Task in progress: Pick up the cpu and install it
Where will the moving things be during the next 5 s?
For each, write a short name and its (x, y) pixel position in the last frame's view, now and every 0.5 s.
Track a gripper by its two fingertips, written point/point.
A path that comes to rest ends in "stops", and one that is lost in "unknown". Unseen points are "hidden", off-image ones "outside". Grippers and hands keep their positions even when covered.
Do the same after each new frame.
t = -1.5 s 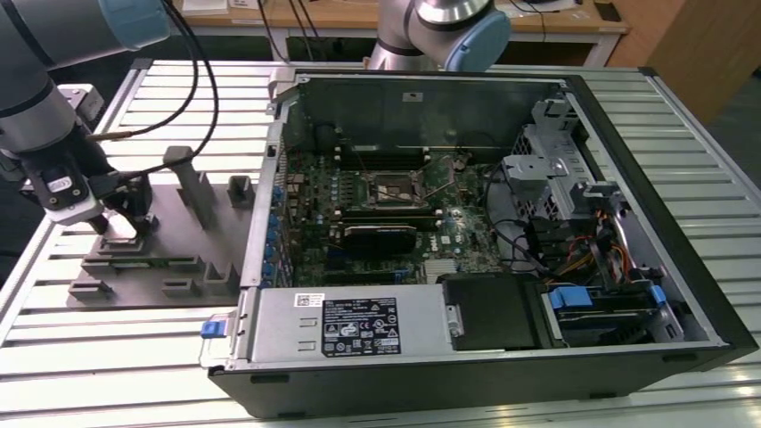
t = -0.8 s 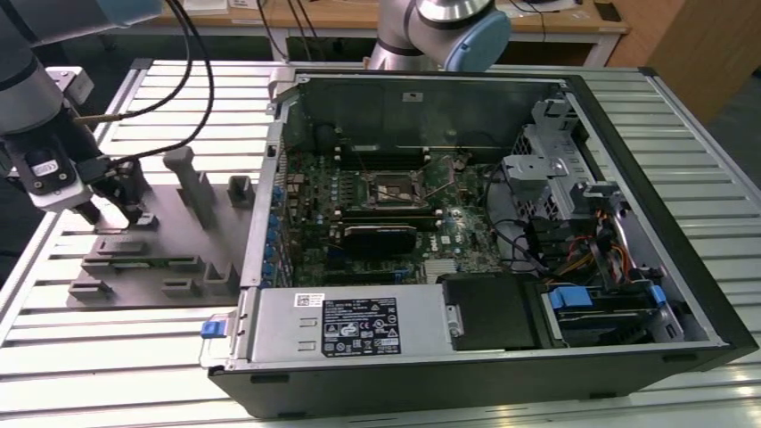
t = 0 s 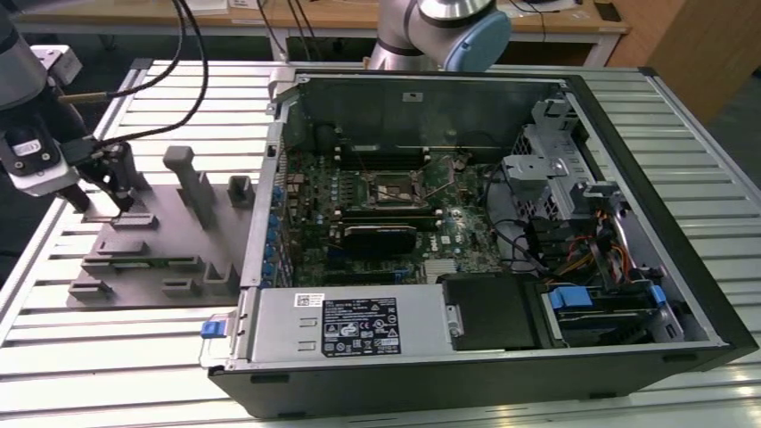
silver square CPU: (101, 207) (94, 198) (87, 190) (81, 182) (74, 175) (67, 166) (62, 159) (56, 153) (49, 145) (42, 137) (36, 128)
gripper: (128, 207)/(93, 208) (121, 198)/(85, 199) (115, 189)/(78, 190) (109, 180)/(71, 181) (103, 173)/(64, 173) (97, 164)/(57, 165) (93, 158)/(52, 159) (87, 151)/(45, 151) (82, 143)/(39, 144) (78, 138)/(35, 139) (71, 128)/(27, 129)

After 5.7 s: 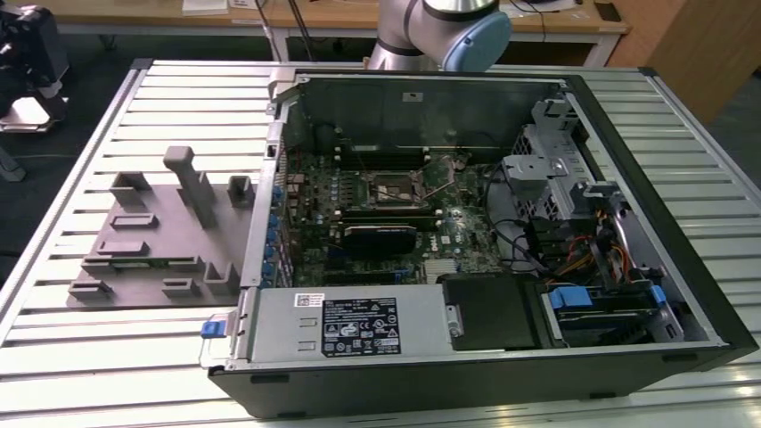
silver square CPU: (26, 117) (19, 107) (13, 98) (6, 89) (10, 87) (17, 87) (23, 87) (32, 87) (44, 87) (58, 87) (71, 87)
gripper: (60, 114)/(15, 115) (54, 105)/(7, 106) (47, 95)/outside (41, 87)/outside (41, 87)/outside (48, 87)/outside (57, 87)/(8, 88) (66, 87)/(18, 88) (79, 87)/(31, 88) (93, 87)/(45, 88) (106, 87)/(58, 88)

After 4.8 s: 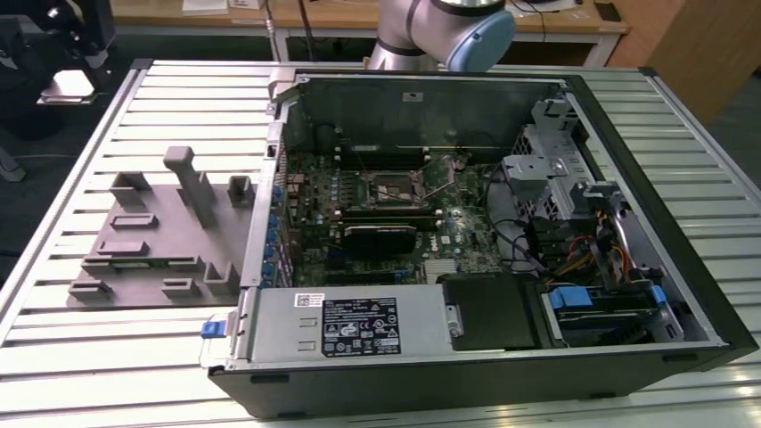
silver square CPU: (67, 87) (78, 87) (89, 87) (98, 87) (106, 87) (115, 87) (126, 86) (137, 86) (148, 86) (159, 86) (170, 86)
gripper: (101, 87)/(53, 88) (113, 87)/(65, 88) (122, 87)/(74, 88) (130, 87)/(82, 88) (138, 87)/(90, 88) (147, 87)/(100, 88) (157, 87)/(110, 88) (168, 87)/(121, 88) (178, 87)/(131, 88) (188, 87)/(141, 88) (198, 87)/(152, 88)

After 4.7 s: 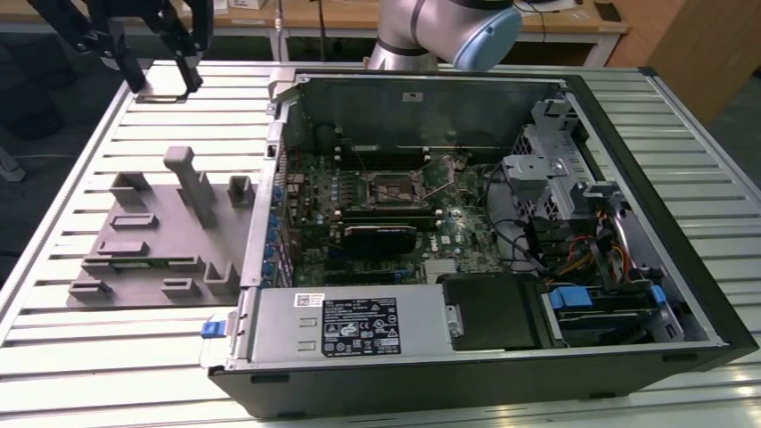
silver square CPU: (163, 86) (175, 86) (187, 86) (199, 86) (212, 86) (224, 86) (235, 86) (248, 85) (260, 85) (283, 84) (295, 84)
gripper: (192, 87)/(145, 88) (203, 87)/(157, 88) (215, 87)/(169, 88) (227, 87)/(181, 88) (238, 87)/(192, 88) (250, 87)/(204, 88) (261, 87)/(216, 87) (273, 87)/(228, 87) (285, 87)/(240, 87) (307, 86)/(262, 87) (320, 86)/(276, 87)

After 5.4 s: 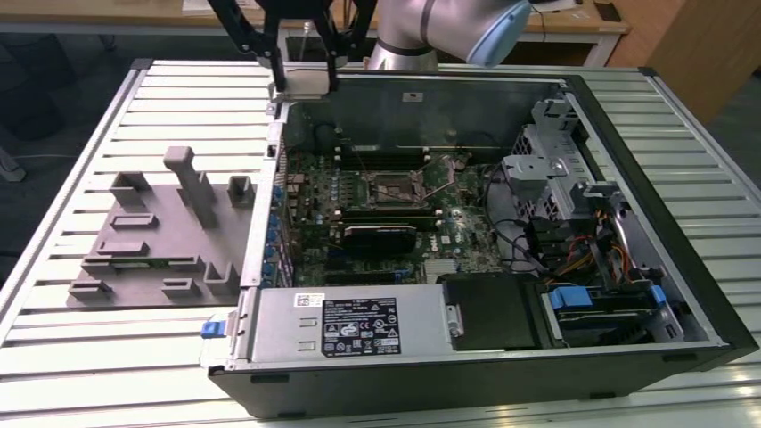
silver square CPU: (304, 84) (313, 87) (321, 90) (328, 94) (339, 98) (349, 102) (359, 105) (370, 108) (380, 111) (386, 114) (392, 117)
gripper: (330, 87)/(285, 87) (337, 89)/(293, 90) (343, 94)/(299, 94) (350, 97)/(307, 97) (360, 100)/(317, 101) (370, 103)/(328, 104) (380, 106)/(338, 107) (390, 109)/(349, 110) (400, 112)/(360, 113) (410, 115)/(370, 116) (418, 118)/(379, 118)

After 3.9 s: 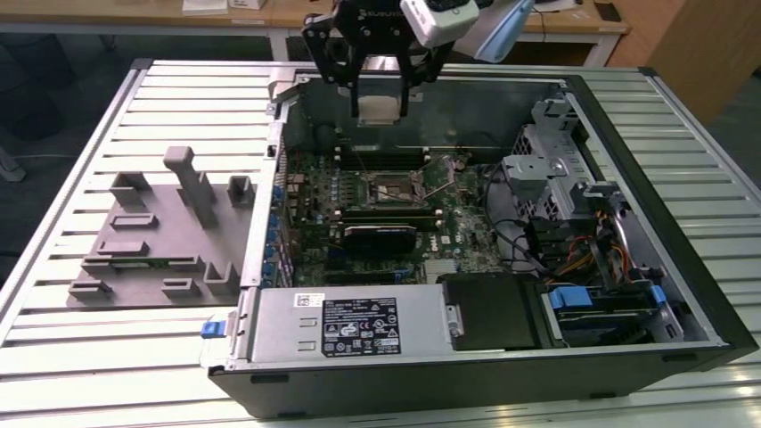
silver square CPU: (379, 111) (385, 114) (391, 117) (397, 119) (403, 122) (405, 126) (405, 130) (404, 134) (404, 136) stops
gripper: (398, 112)/(357, 112) (408, 115)/(368, 115) (417, 117)/(377, 118) (423, 120)/(384, 121) (424, 124)/(386, 124) (423, 127)/(385, 127) (422, 131)/(385, 131) (422, 135)/(386, 135) (422, 139)/(387, 139) stops

